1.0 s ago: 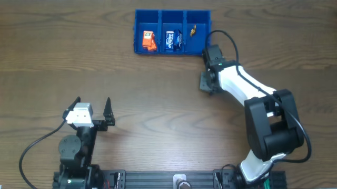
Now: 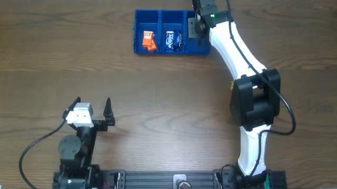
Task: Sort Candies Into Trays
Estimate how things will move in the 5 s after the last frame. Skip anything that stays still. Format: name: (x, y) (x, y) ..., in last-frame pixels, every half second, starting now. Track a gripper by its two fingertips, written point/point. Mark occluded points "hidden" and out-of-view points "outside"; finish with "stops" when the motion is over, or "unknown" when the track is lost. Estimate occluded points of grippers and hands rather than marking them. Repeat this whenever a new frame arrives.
gold wrapped candy: (232, 87) (232, 87) (232, 87) hidden hidden hidden hidden hidden (196, 40) (197, 46) (197, 46)
right gripper: (194, 34)/(199, 33) (192, 33)/(201, 33) (211, 50)/(220, 50) (224, 76)/(233, 77) (229, 87)/(236, 88) (230, 87)/(235, 88) (210, 72)/(214, 72) (196, 26)/(201, 26) (193, 30)/(202, 30) (207, 30)/(218, 29) (235, 75)/(263, 76)

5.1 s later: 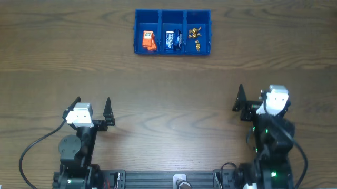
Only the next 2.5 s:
right gripper: (241, 84)/(272, 86) (230, 94)/(260, 92) stops

